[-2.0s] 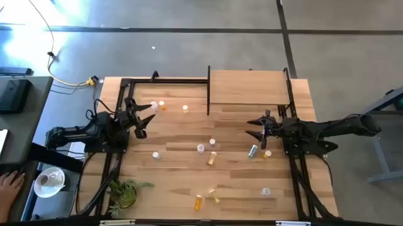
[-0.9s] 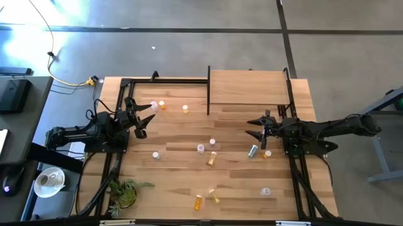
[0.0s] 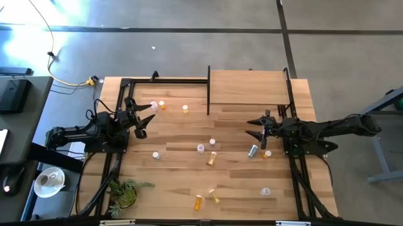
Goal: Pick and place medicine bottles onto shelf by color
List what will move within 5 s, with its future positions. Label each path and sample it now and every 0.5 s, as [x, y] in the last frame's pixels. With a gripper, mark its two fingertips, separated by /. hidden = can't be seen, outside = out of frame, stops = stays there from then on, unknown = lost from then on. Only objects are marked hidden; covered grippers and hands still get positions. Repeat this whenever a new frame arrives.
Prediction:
robot's left gripper: [153, 106]/[156, 115] [153, 106]/[156, 115] [153, 106]/[156, 115] [153, 106]/[156, 115] [153, 106]/[156, 115] [155, 106]/[158, 116] [157, 109]/[159, 119] [160, 106]/[161, 117] [179, 121]/[177, 134] [188, 136]/[186, 148] [193, 142]/[192, 154]

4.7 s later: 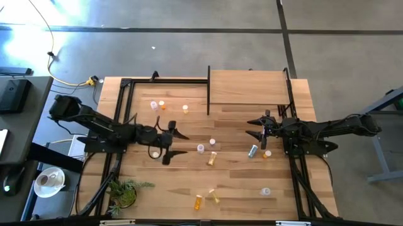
large white medicine bottle: [201, 149] [201, 149] [201, 149] [201, 149] [201, 149] [201, 149] [202, 143] [206, 114] [210, 84] [216, 73] [216, 73]
robot's left gripper: [190, 141]/[188, 153] [195, 142]/[195, 153] [203, 141]/[204, 152] [202, 141]/[204, 152] [201, 141]/[202, 151] [201, 143]/[202, 150] [203, 144]/[204, 149] [205, 117]/[207, 122] [210, 79]/[212, 84] [217, 69]/[219, 74] [216, 68]/[218, 72]

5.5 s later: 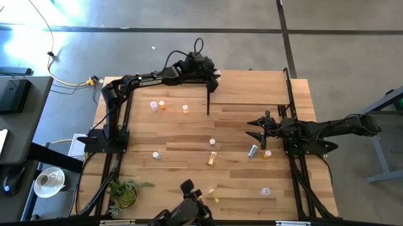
robot's left gripper: [217, 72]/[219, 76] [217, 72]/[220, 77] [217, 70]/[221, 77] [209, 62]/[212, 70] [191, 67]/[194, 77] [187, 89]/[189, 98] [185, 106]/[187, 115] [185, 112]/[186, 121] stops
robot's right gripper: [245, 132]/[247, 123] [245, 132]/[247, 123] [245, 132]/[247, 123] [245, 131]/[247, 124] [245, 128]/[247, 121] [246, 123]/[247, 116] [235, 124]/[237, 116] [223, 135]/[224, 127] [214, 144]/[215, 135] [209, 145]/[211, 136] [209, 146]/[210, 138]

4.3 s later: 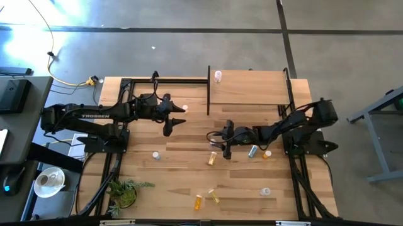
small white bottle with dark label: [212, 143] [212, 143] [212, 143] [212, 143] [220, 126] [236, 92] [243, 74] [240, 72] [236, 75] stops
robot's right gripper: [211, 144]/[212, 136] [209, 146]/[210, 138] [209, 145]/[210, 140] [210, 144]/[210, 140] [213, 131]/[214, 127] [232, 90]/[235, 86] [242, 70]/[246, 67] [236, 72]/[239, 70] [232, 76]/[235, 74] stops

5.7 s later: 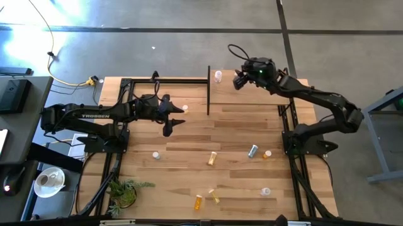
amber pill bottle with white cap: [185, 109] [185, 109] [185, 109] [185, 109] [185, 109] [185, 109] [185, 109] [185, 109] [185, 109] [187, 112] [191, 124]
robot's left gripper: [184, 112]/[185, 121] [180, 112]/[183, 120] [179, 113]/[183, 120] [180, 113]/[184, 119] [183, 110]/[188, 116] [182, 108]/[187, 113] [181, 107]/[187, 112] [183, 107]/[188, 112] [184, 109]/[187, 111] [187, 112]/[189, 115] [191, 126]/[192, 128]
robot's right gripper: [235, 71]/[240, 68] [232, 87]/[236, 82] [230, 93]/[234, 87] [230, 93]/[234, 87] [230, 93]/[234, 87] [230, 93]/[234, 87] [230, 93]/[234, 87] [230, 93]/[234, 87] [230, 93]/[234, 87] [230, 93]/[234, 87] [229, 102]/[232, 95]

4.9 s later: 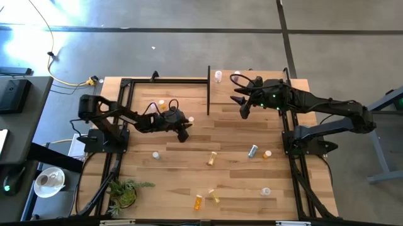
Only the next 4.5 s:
amber pill bottle with white cap: [191, 121] [194, 134] [199, 139] [200, 138] [200, 137] [200, 137] [201, 137] [201, 136] [202, 136] [210, 123]
robot's left gripper: [191, 123]/[192, 125] [195, 136]/[195, 139] [199, 138]/[199, 142] [200, 138]/[200, 141] [200, 137]/[200, 140] [200, 134]/[200, 138] stops
robot's right gripper: [230, 98]/[234, 92] [222, 119]/[224, 112] [212, 135]/[213, 127] [203, 139]/[204, 132] [199, 138]/[200, 131] [199, 138]/[200, 131] [199, 138]/[199, 131] [199, 136]/[199, 132] [199, 136]/[200, 132] [206, 125]/[207, 120]

